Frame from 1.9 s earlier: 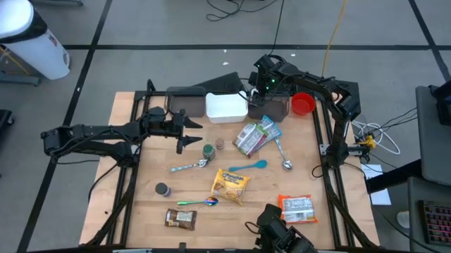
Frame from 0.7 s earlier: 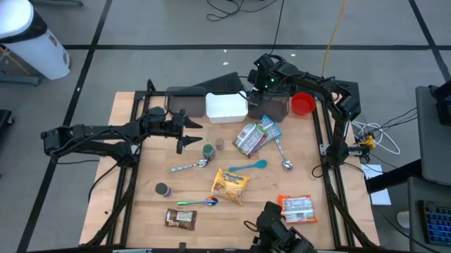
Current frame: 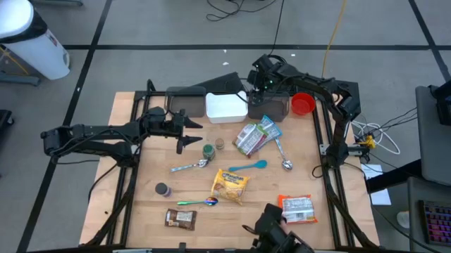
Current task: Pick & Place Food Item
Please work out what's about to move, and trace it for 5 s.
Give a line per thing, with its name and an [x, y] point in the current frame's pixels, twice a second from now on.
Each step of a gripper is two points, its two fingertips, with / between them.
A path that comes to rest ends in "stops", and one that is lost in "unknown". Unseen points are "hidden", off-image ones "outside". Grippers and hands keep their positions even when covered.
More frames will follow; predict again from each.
robot's left gripper: [203, 127]/[203, 138] [203, 123]/[203, 134] [203, 128]/[204, 139] [206, 137]/[206, 150] [208, 136]/[210, 147] [210, 133]/[213, 143] [208, 125]/[212, 135] stops
robot's right gripper: [251, 94]/[255, 85] [249, 83]/[254, 74] [233, 112]/[237, 104] [237, 139]/[238, 129] [236, 146]/[237, 135] [235, 146]/[237, 136] [236, 143]/[237, 132] [249, 139]/[253, 130] [264, 157]/[271, 152] [264, 163]/[269, 160] [263, 166]/[268, 163]

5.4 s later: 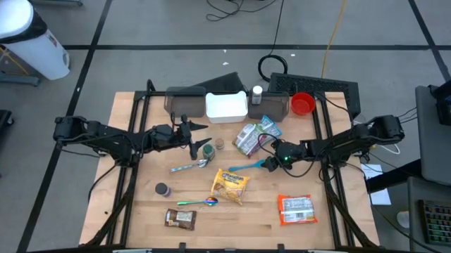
teal plastic spoon: [251, 166] [250, 165] [247, 158] [242, 148] [242, 133] stops
robot's left gripper: [209, 126]/[212, 138] [209, 126]/[212, 138] [210, 124]/[213, 136] [215, 124]/[216, 137] [225, 125]/[225, 138] [235, 130]/[236, 142] [232, 126]/[234, 137] [233, 128]/[234, 136] [233, 129]/[234, 134] stops
robot's right gripper: [261, 165]/[265, 163] [263, 162]/[263, 162] [261, 152]/[261, 152] [257, 143]/[257, 143] [256, 129]/[256, 129] [254, 131]/[254, 131] stops

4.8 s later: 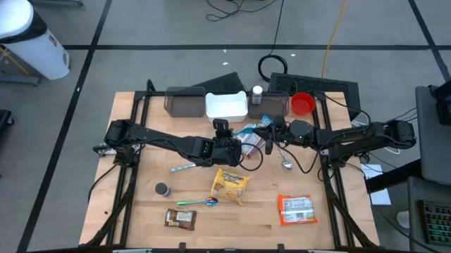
teal plastic spoon: [240, 133] [240, 133] [240, 133] [240, 133] [237, 128] [229, 106] [229, 89] [228, 92] [229, 94] [231, 98] [233, 103]
robot's left gripper: [232, 127]/[233, 131] [233, 130]/[233, 131] [234, 131]/[234, 132] [234, 131]/[234, 132] [232, 130]/[232, 131] [222, 104]/[222, 106] [224, 90]/[224, 91] [223, 95]/[223, 96] [226, 100]/[226, 100] [227, 102]/[228, 103] [229, 107]/[229, 107]
robot's right gripper: [252, 130]/[252, 130] [252, 130]/[252, 130] [252, 130]/[252, 130] [252, 130]/[252, 130] [251, 131]/[253, 126] [254, 129]/[257, 121] [256, 128]/[258, 120] [256, 130]/[258, 123] [257, 126]/[260, 119] stops

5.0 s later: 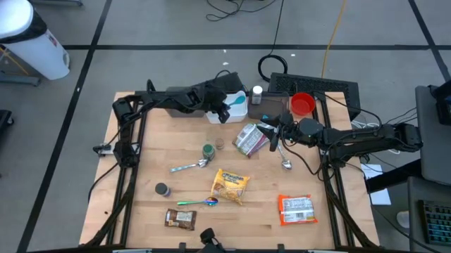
robot's left gripper: [229, 107]/[229, 107] [227, 107]/[227, 108] [229, 98]/[229, 99] [227, 106]/[228, 107] [227, 110]/[227, 110] [224, 108]/[224, 109] [227, 109]/[227, 110] [226, 111]/[226, 112] [225, 107]/[226, 112] [231, 94]/[233, 99] [231, 121]/[229, 126]

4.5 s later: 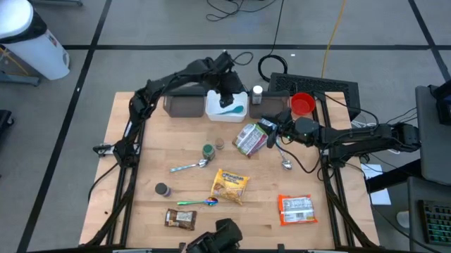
robot's left gripper: [231, 94]/[233, 99] [231, 121]/[229, 126] [223, 142]/[222, 149] [196, 160]/[195, 167] [190, 166]/[190, 174] [196, 159]/[197, 166] [199, 138]/[202, 143] [203, 133]/[206, 142] [204, 133]/[207, 143] [205, 135]/[207, 146] [204, 136]/[207, 147]
robot's right gripper: [257, 123]/[261, 117] [258, 126]/[262, 120] [258, 125]/[262, 120] [252, 136]/[256, 132] [239, 157]/[240, 150] [239, 165]/[239, 157] [238, 162]/[239, 153] [238, 161]/[239, 149] [238, 161]/[239, 149] [238, 158]/[240, 145] [247, 142]/[250, 128]

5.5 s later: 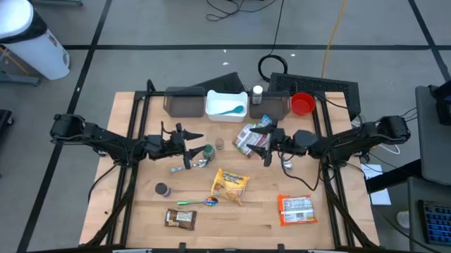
robot's left gripper: [204, 135]/[207, 146] [204, 136]/[207, 147] [205, 137]/[207, 148] [206, 146]/[207, 156] [211, 155]/[211, 165] [207, 158]/[210, 165] [207, 165]/[212, 169] [210, 171]/[216, 175] [214, 176]/[220, 180] stops

